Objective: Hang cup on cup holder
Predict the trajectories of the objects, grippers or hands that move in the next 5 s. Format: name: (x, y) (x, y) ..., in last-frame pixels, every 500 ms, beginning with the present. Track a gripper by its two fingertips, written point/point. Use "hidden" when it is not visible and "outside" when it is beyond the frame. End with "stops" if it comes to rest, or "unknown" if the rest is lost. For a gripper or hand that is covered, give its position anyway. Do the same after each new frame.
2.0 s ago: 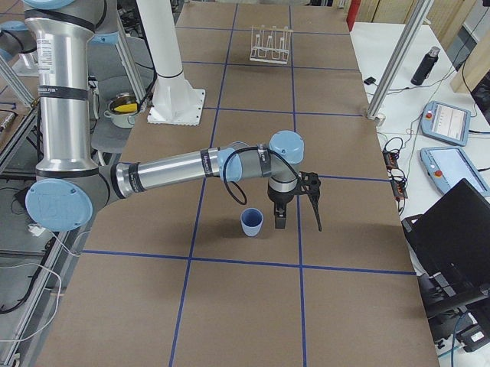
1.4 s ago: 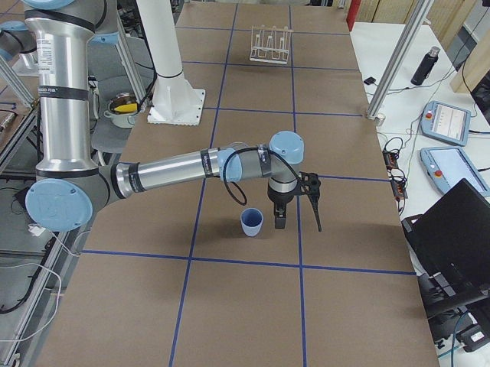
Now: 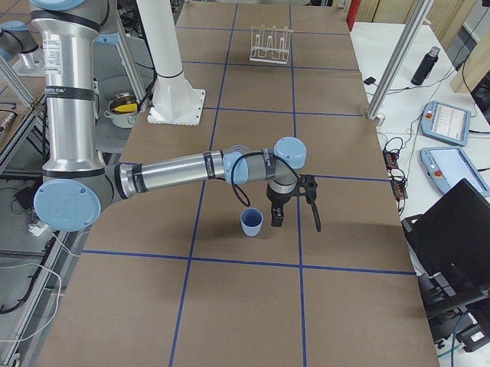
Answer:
light blue cup: (252, 222) (252, 222) (252, 222) (252, 222) (252, 222) (252, 222) hidden hidden (296, 157) hidden hidden
robot's left gripper: outside outside outside outside outside outside outside/(281, 0) outside/(283, 0) outside outside/(288, 0) (298, 1)/(297, 3)
robot's right gripper: (273, 200)/(274, 223) (263, 201)/(265, 223) (255, 217)/(258, 240) (252, 219)/(254, 242) (250, 225)/(251, 241) (251, 230)/(251, 231) (260, 205)/(261, 207) (266, 167)/(266, 168) (283, 159)/(283, 160) (308, 160)/(308, 161) (301, 129)/(301, 130)

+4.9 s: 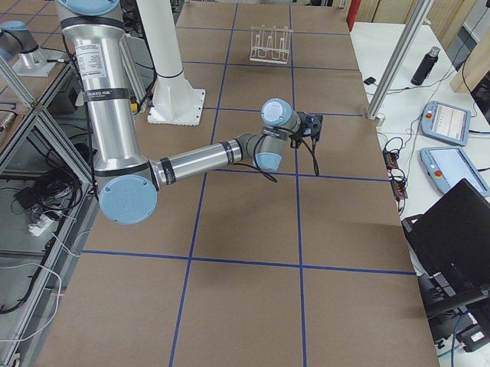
light blue cup: hidden (293, 97) (282, 80) (271, 62) (264, 48) (261, 39) (261, 35) (261, 31) (261, 27) stops
robot's left gripper: (297, 0)/(295, 2) (302, 17)/(304, 16) (299, 29)/(302, 26) (291, 34)/(296, 25) (283, 38)/(289, 25) (273, 39)/(281, 23) (267, 32)/(276, 15) (264, 32)/(273, 14) (259, 34)/(269, 16) stops
robot's right gripper: (303, 134)/(303, 135) (290, 104)/(290, 106) (277, 83)/(277, 84) (268, 69)/(268, 70) (261, 57)/(261, 58) (258, 46)/(258, 47) (254, 39)/(254, 40) (255, 36)/(254, 37) stops

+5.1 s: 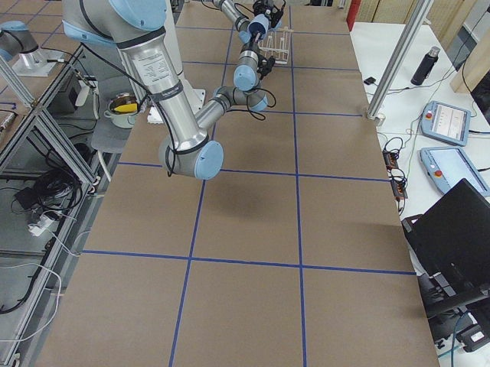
light blue cup: (259, 26) (261, 27) (268, 25) (289, 15) (299, 11) (299, 10) (298, 12) (291, 20) (284, 27) (281, 32) (280, 35)
robot's left gripper: (256, 33)/(265, 17) (257, 32)/(265, 19) (264, 29)/(271, 16) (288, 15)/(292, 3) (306, 4)/outside outside (295, 3)/(297, 7) (285, 17)/(286, 22) (283, 22)/(284, 27) (284, 23)/(284, 29) (282, 28)/(283, 33)
robot's right gripper: (255, 33)/(254, 35) (257, 32)/(250, 44) (262, 45)/(255, 63) (267, 75)/(266, 96) (280, 117)/(282, 139) (295, 157)/(300, 180) (298, 175)/(305, 197) (292, 179)/(299, 201) stops

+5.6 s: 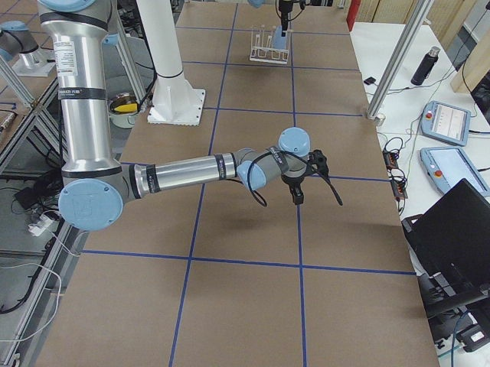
robot's left gripper: (282, 30)/(283, 36) (283, 30)/(283, 36) (285, 21)/(283, 28) (287, 2)/(283, 10) outside/(285, 0) outside outside outside outside stops
robot's right gripper: (288, 178)/(296, 200) (289, 177)/(297, 199) (297, 176)/(303, 198) (307, 178)/(315, 201) (306, 181)/(314, 204) (303, 184)/(310, 207) (299, 188)/(305, 211) (285, 207)/(289, 231) (278, 213)/(282, 238) (279, 209)/(283, 234) (281, 208)/(285, 233)

